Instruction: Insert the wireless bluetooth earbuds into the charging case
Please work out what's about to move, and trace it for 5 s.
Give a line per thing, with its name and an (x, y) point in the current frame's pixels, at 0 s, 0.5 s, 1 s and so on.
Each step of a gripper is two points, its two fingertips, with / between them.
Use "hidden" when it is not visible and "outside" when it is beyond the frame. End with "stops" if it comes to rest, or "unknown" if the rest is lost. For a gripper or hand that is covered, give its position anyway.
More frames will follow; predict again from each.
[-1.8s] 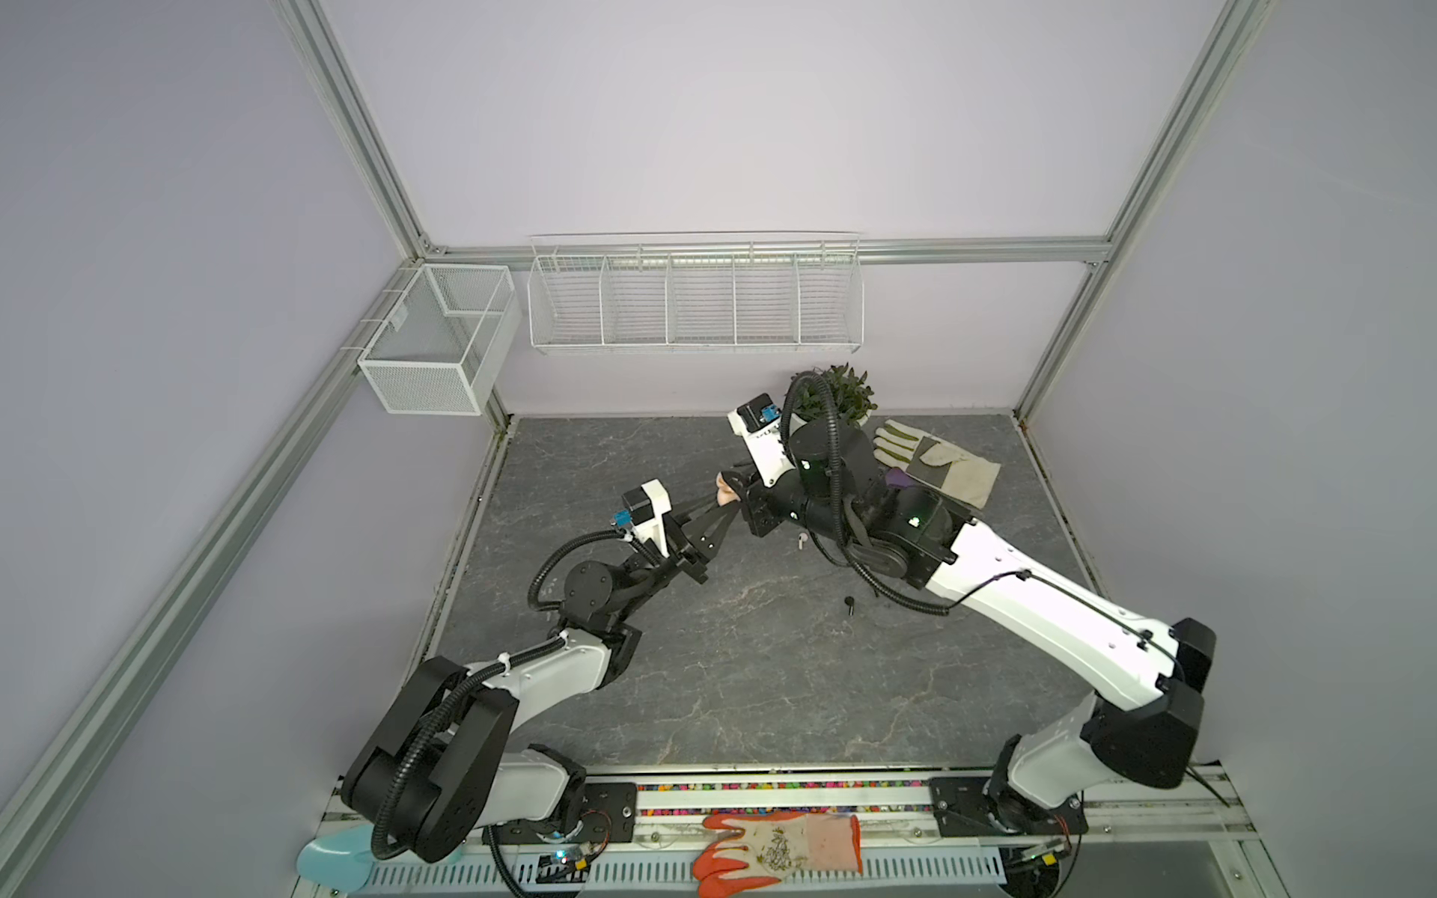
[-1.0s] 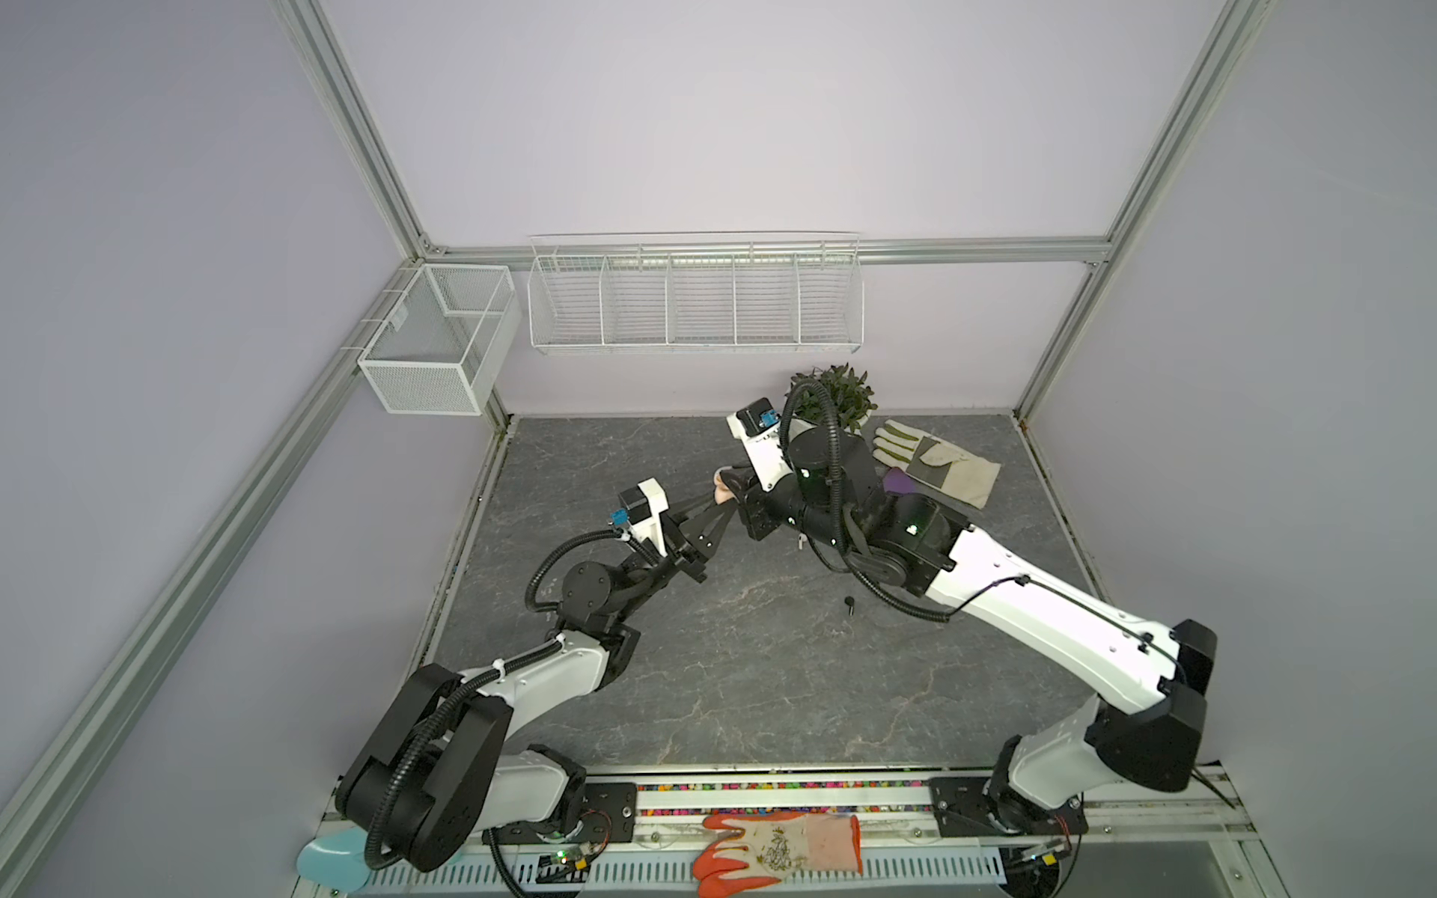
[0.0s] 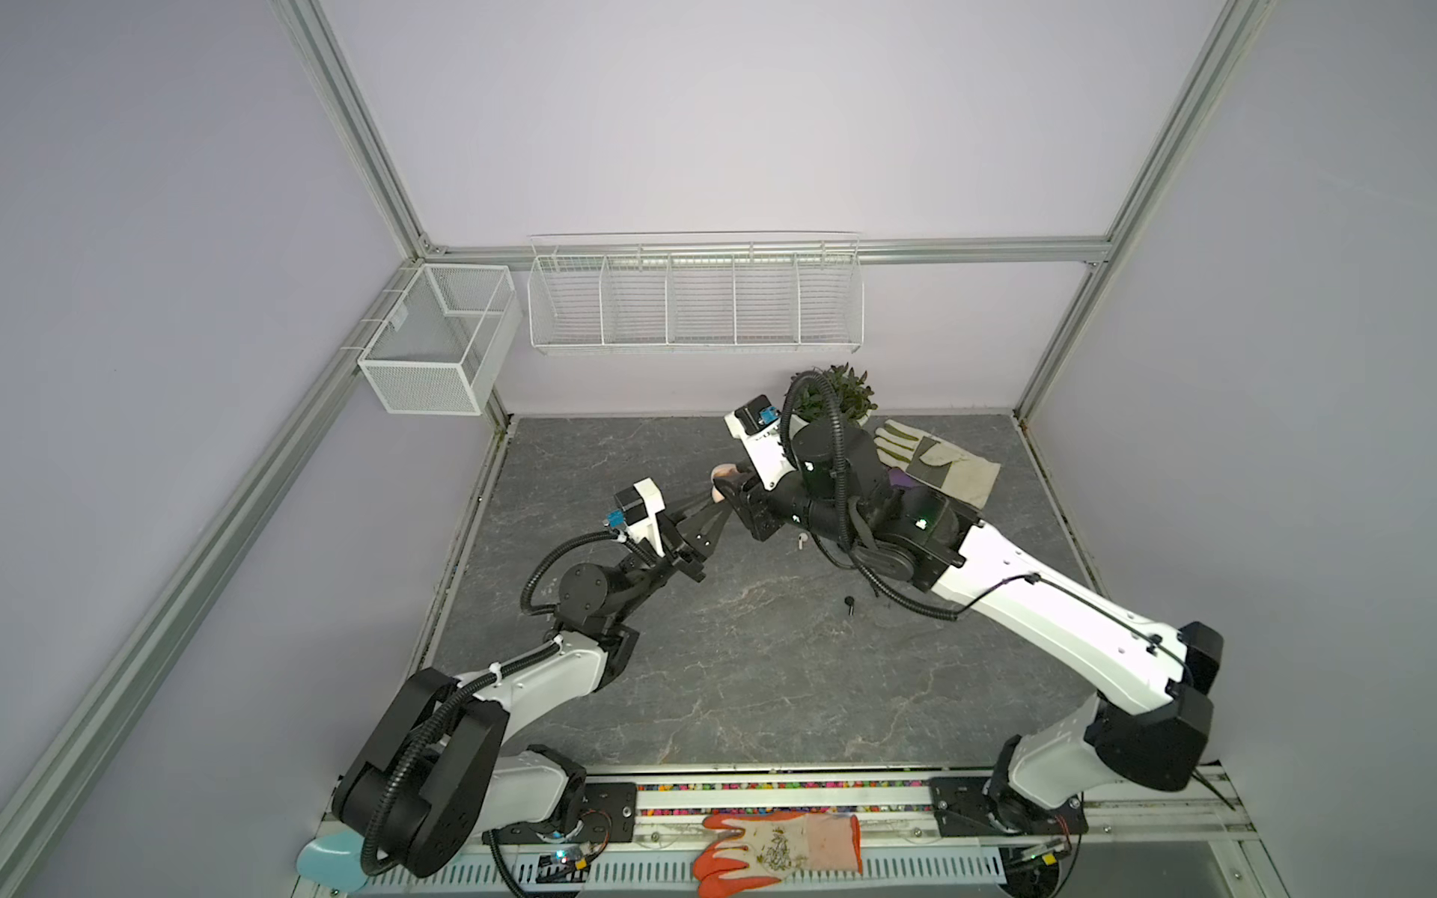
pink earbud charging case: (725, 483) (735, 497) (744, 511) (748, 518) (748, 519) (748, 519) (760, 506) (767, 512) stops
robot's left gripper: (724, 491)/(731, 499) (725, 502)/(731, 511) (741, 521)/(745, 531) (743, 525)/(748, 535) (744, 526)/(748, 536) (743, 520)/(751, 540) (745, 514)/(756, 537) (750, 520)/(760, 541) (750, 523)/(763, 549) (758, 514)/(770, 540) (761, 520)/(768, 535)
robot's right gripper: (715, 482)/(736, 467) (779, 487)/(801, 472) (767, 517)/(771, 499) (756, 515)/(755, 503) (754, 512)/(753, 507) (754, 510)/(754, 507) (762, 503)/(762, 502) (772, 508)/(773, 507) stops

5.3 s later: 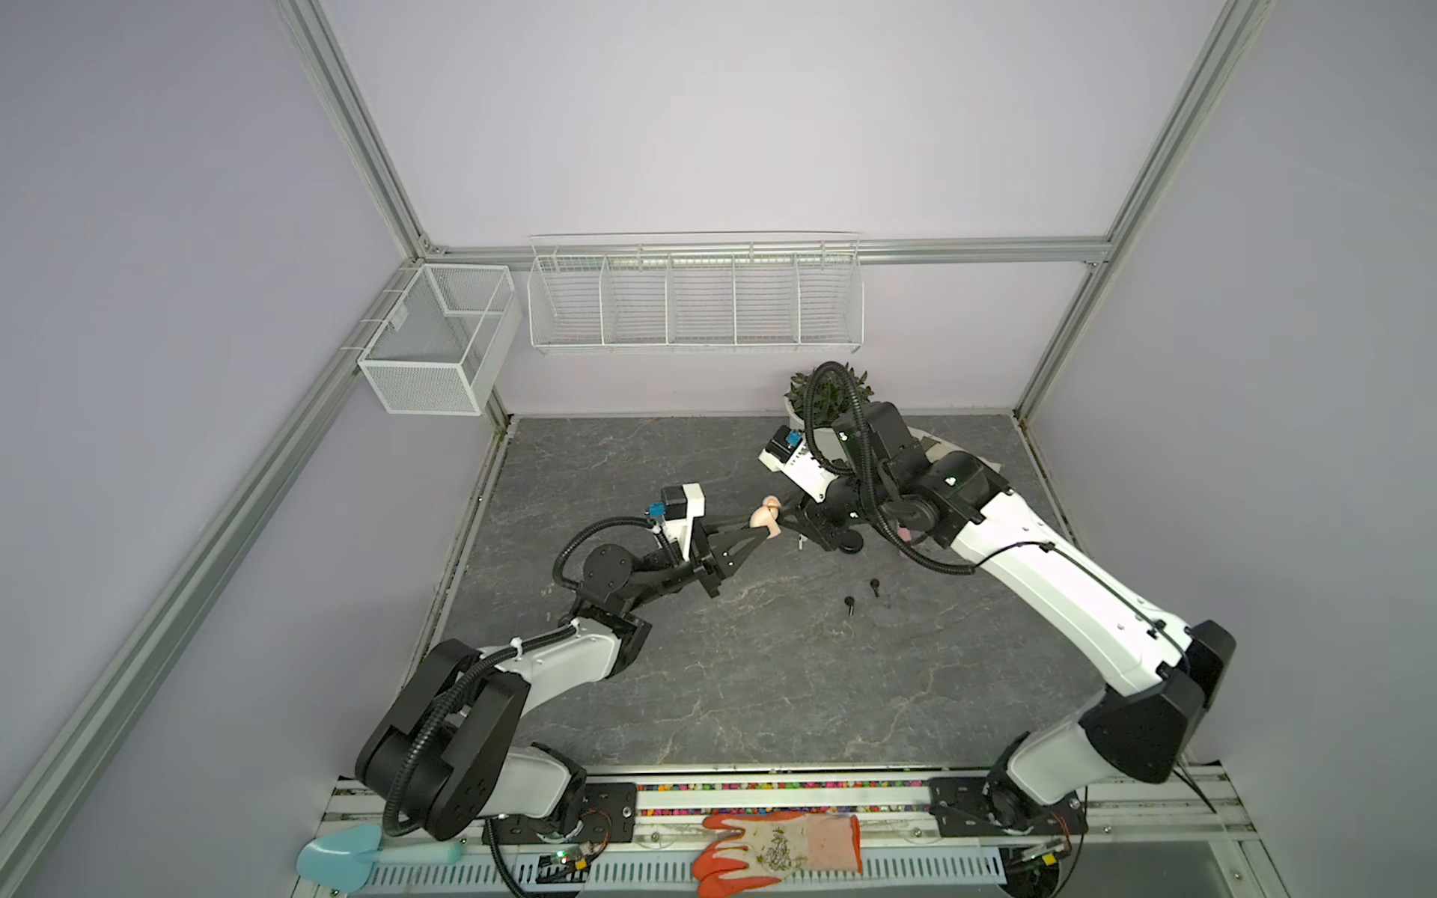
pink earbud charging case: (766, 516) (761, 491) (748, 456) (743, 433) (744, 422) (743, 422) (740, 422) (736, 422) (738, 424) (741, 429) (759, 460)
robot's left gripper: (762, 520)/(767, 529) (754, 504)/(759, 511) (741, 464)/(745, 470) (732, 429)/(736, 432) (741, 430)/(744, 434) (740, 431)/(743, 434) (738, 431)/(741, 434) (735, 431)/(738, 434) (734, 432)/(737, 436) (733, 435)/(743, 447) (759, 476)/(769, 501)
robot's right gripper: (776, 520)/(785, 508) (815, 501)/(833, 480) (816, 462)/(824, 451) (803, 417)/(802, 416) (775, 411)/(772, 413) (760, 405)/(754, 407) (751, 407)/(746, 410) (743, 410)/(739, 411) (741, 412)/(739, 413) (746, 418)/(745, 418) (763, 442)/(764, 441)

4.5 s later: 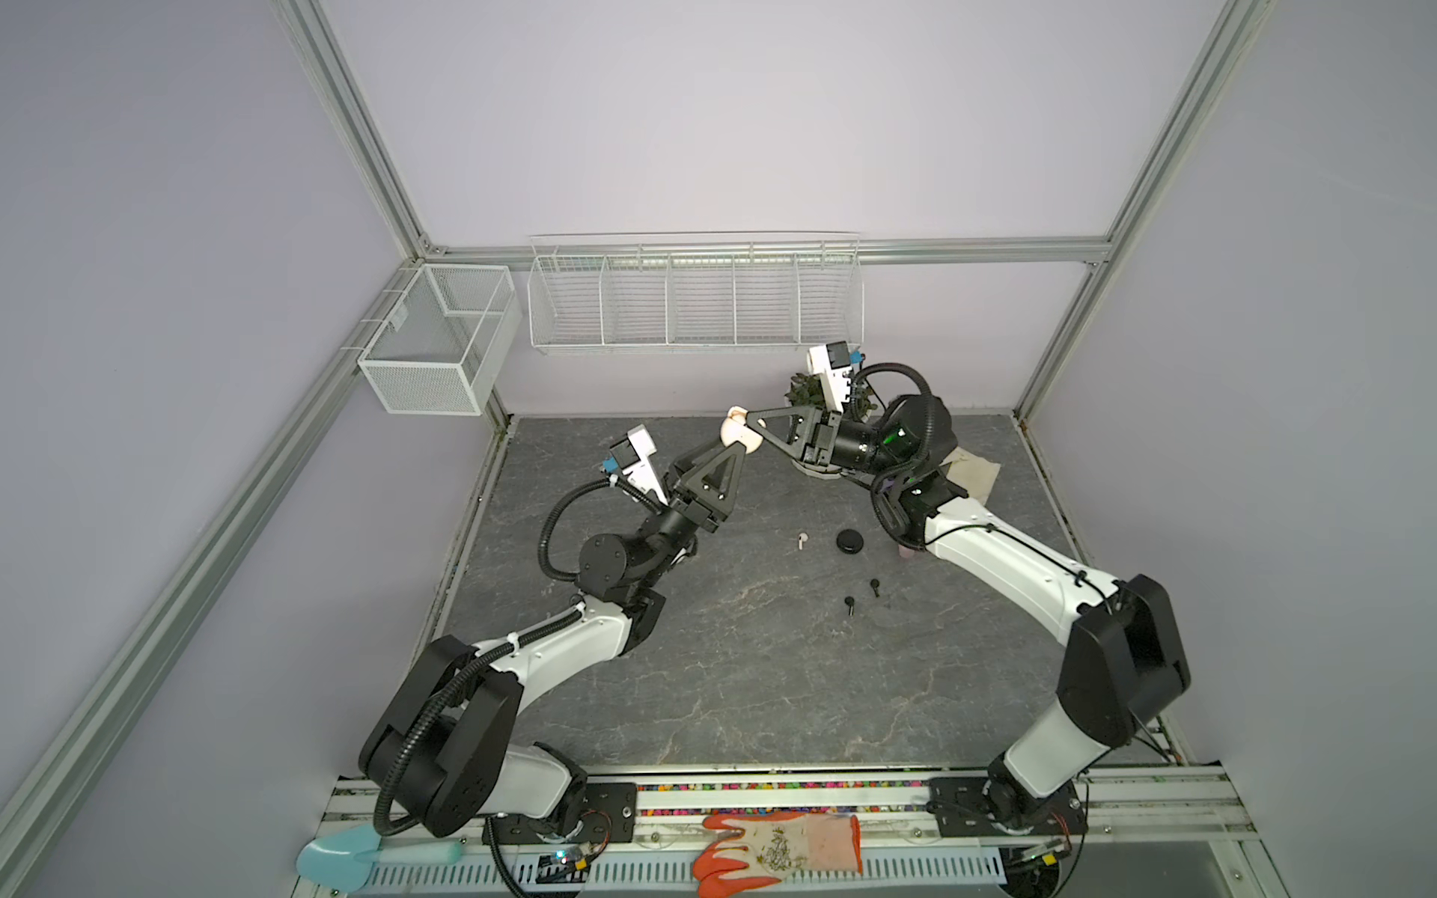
pink earbud charging case: (741, 429) (759, 460) (777, 492) (779, 502) (781, 512) (781, 512) (781, 512) (781, 511) (776, 511) (764, 514) (750, 523)
robot's left gripper: (733, 435)/(743, 447) (759, 476)/(769, 501) (763, 516)/(771, 546) (768, 508)/(776, 539) (771, 504)/(777, 536) (773, 503)/(777, 529) (775, 509)/(778, 527) (777, 513)/(778, 525) (776, 510)/(778, 520) (759, 521)/(761, 531) (745, 532)/(749, 541)
robot's right gripper: (746, 418)/(745, 418) (763, 442)/(764, 441) (779, 476)/(780, 472) (782, 490)/(783, 487) (782, 496)/(783, 492) (780, 499)/(781, 495) (780, 497)/(781, 493) (780, 495)/(781, 491) (780, 496)/(786, 479) (815, 476)/(841, 467) (800, 528)/(828, 522)

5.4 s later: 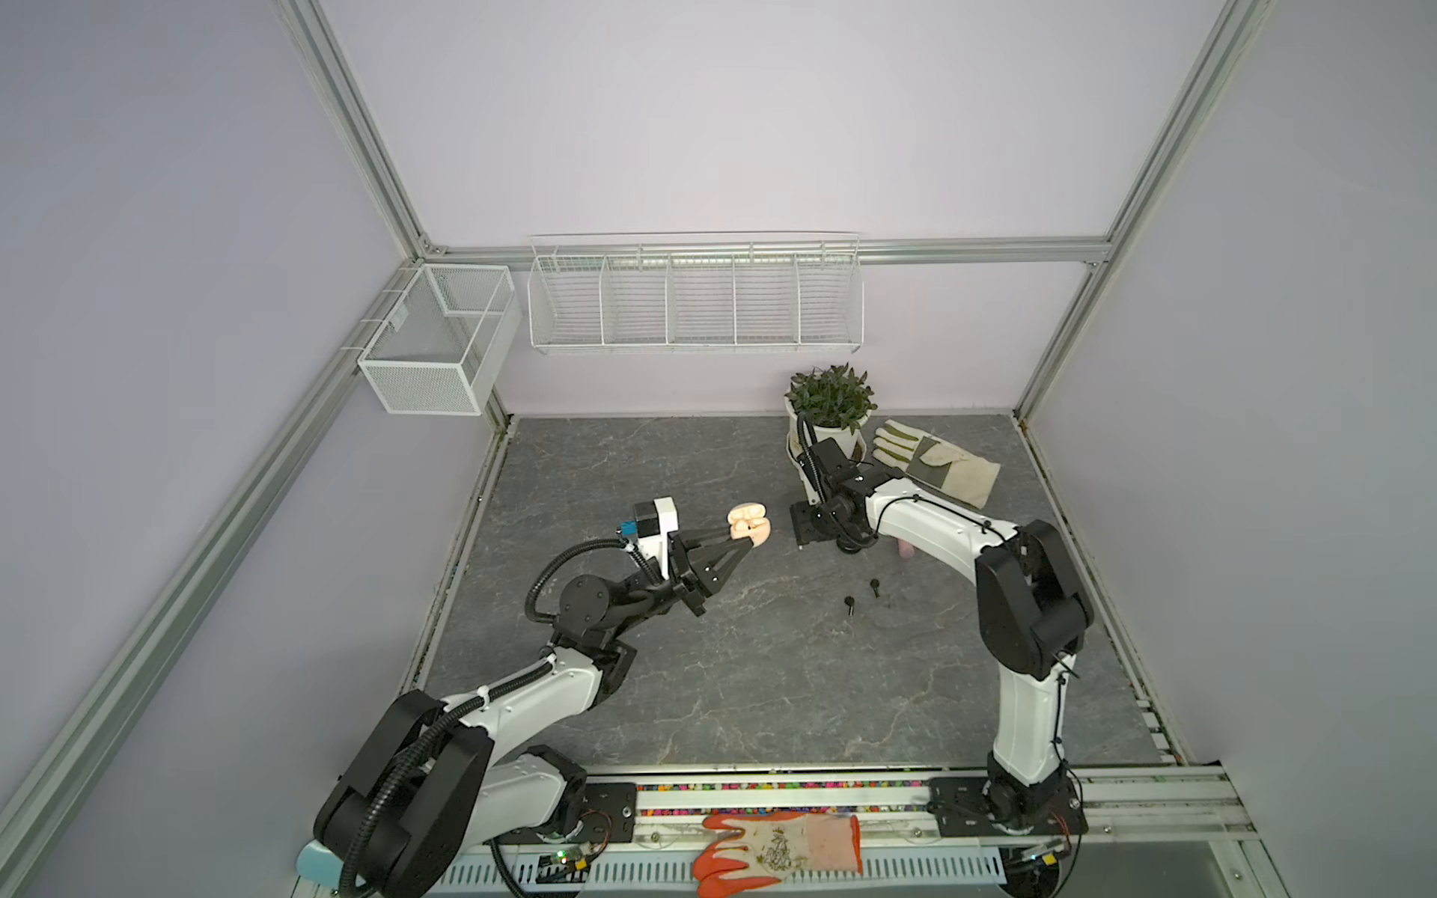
pink earbud charging case: (748, 523) (748, 525) (747, 526) (745, 528) (739, 532) (730, 539) stops
robot's left gripper: (744, 531)/(749, 539) (744, 533)/(748, 541) (743, 531)/(748, 539) (743, 531)/(747, 539) (737, 538)/(742, 546) (727, 546)/(732, 554) stops
robot's right gripper: (796, 530)/(825, 526) (793, 535)/(815, 531) (795, 541)/(812, 538) (796, 537)/(807, 535) (792, 540)/(800, 538) (793, 574)/(800, 573) (788, 614)/(798, 611) (787, 617)/(803, 612) (789, 617)/(798, 614) (790, 614)/(798, 611) (790, 574)/(796, 572)

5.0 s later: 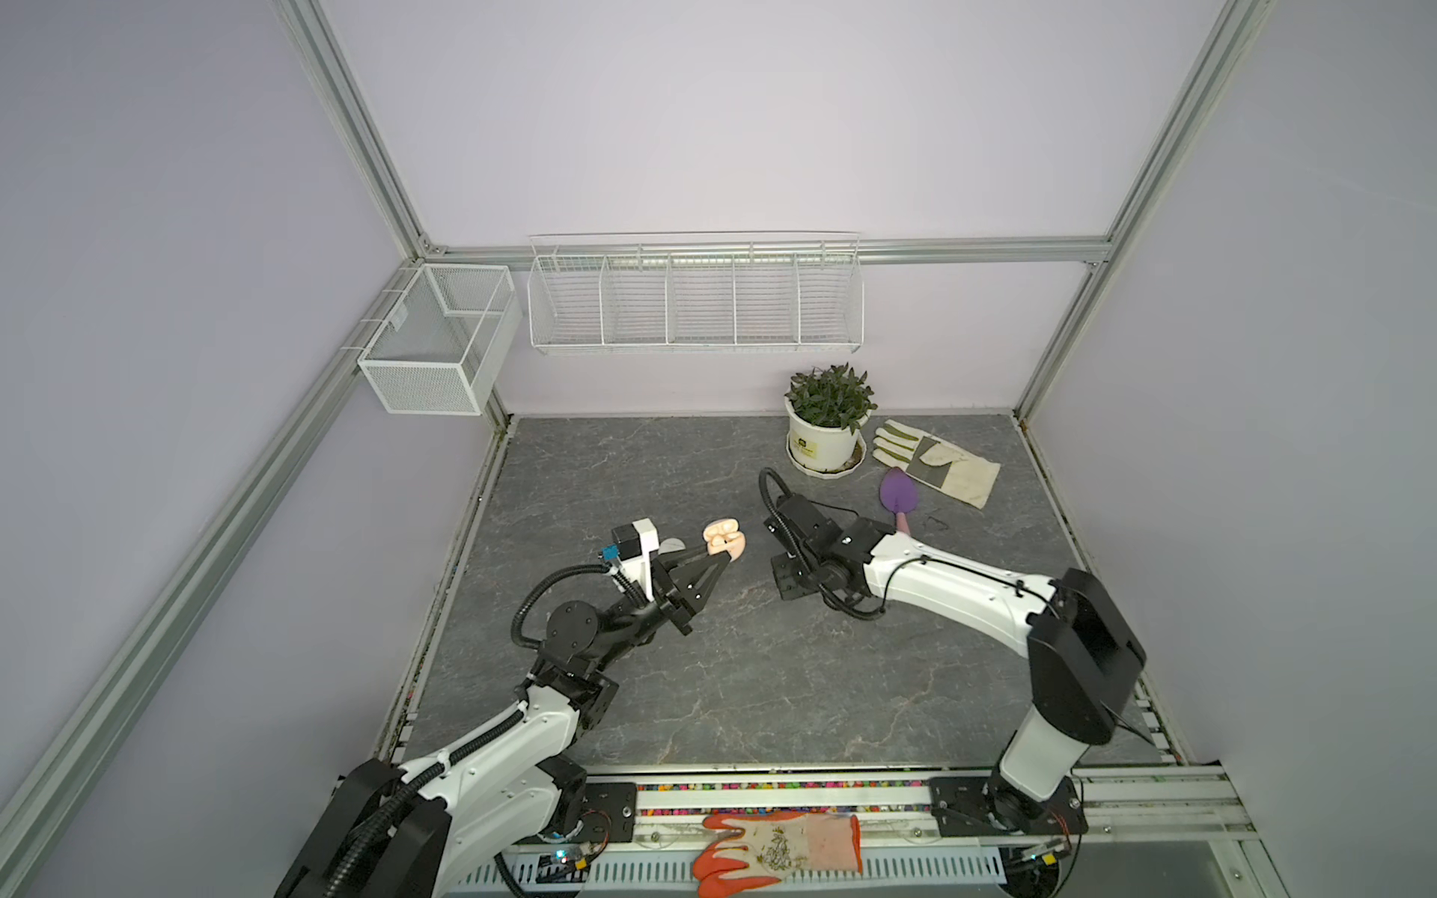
pink earbud charging case: (723, 539) (732, 529) (738, 528) (736, 528) (734, 528) (732, 528) (733, 528) (734, 528) (737, 530) (745, 539) (759, 559)
robot's left gripper: (720, 546)/(726, 553) (727, 535)/(733, 542) (736, 535)/(741, 544) (735, 535)/(740, 544) (733, 534)/(738, 543) (733, 534)/(739, 543) (733, 534)/(739, 543) (734, 535)/(739, 544) (734, 535)/(739, 544) (742, 548)/(747, 558) (755, 566)/(759, 577)
robot's right gripper: (790, 574)/(796, 572) (791, 498)/(797, 497) (752, 485)/(759, 482) (741, 503)/(747, 501) (735, 507)/(742, 505) (732, 510)/(738, 507) (733, 513)/(740, 510) (735, 517)/(745, 513) (729, 519)/(752, 510) (761, 514)/(790, 493) (773, 536)/(800, 508)

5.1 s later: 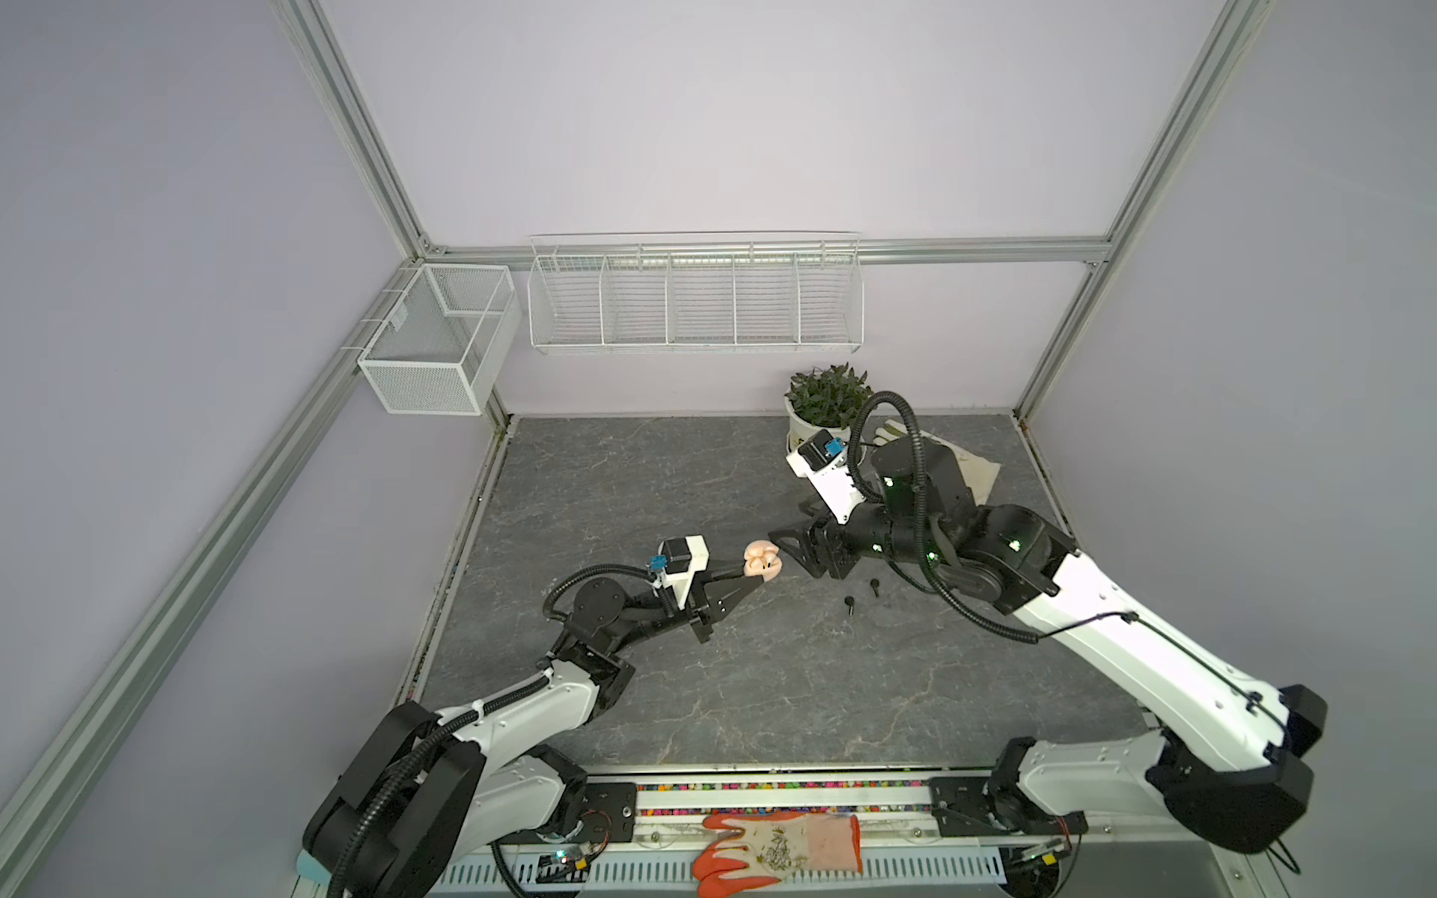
robot's right gripper: (771, 535)/(798, 507) (765, 537)/(795, 509) (767, 537)/(798, 510) (768, 540)/(798, 513) (769, 541)/(799, 514) (776, 557)/(793, 531) (765, 562)/(778, 539) (755, 570)/(766, 552) stops

